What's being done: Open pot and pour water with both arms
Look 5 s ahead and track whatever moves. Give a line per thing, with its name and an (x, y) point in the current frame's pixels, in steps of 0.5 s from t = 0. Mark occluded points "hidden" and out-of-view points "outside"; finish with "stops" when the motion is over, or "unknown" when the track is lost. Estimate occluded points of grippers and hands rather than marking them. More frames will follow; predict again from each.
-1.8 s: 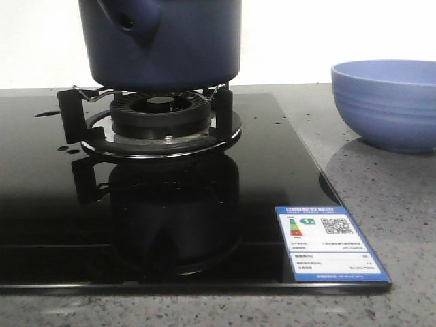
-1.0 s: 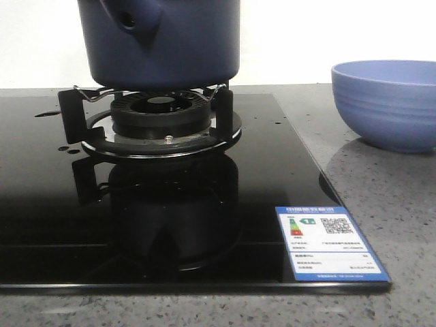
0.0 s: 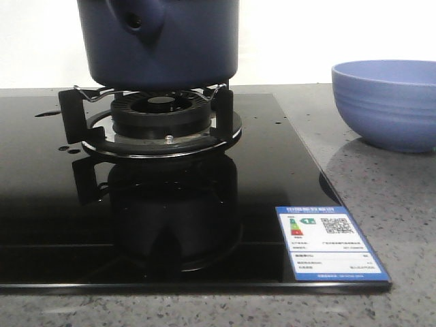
light blue bowl: (395, 106) (395, 106) (395, 106) (395, 106) (395, 106) (396, 103) (401, 93) (387, 72) hidden hidden hidden

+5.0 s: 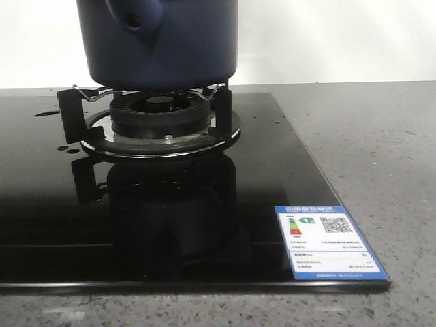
light blue bowl: hidden hidden hidden hidden hidden hidden hidden hidden hidden (418, 22) (425, 75)

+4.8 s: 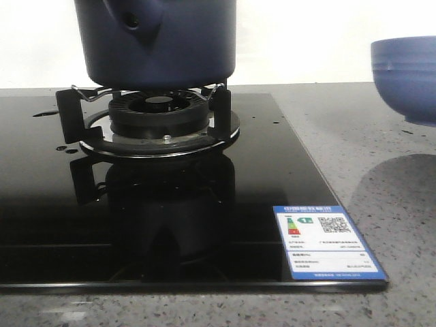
light blue bowl: (422, 79) (429, 68) (429, 60) (430, 58) (430, 57) (430, 57) (429, 71) (425, 94) (422, 104) stops

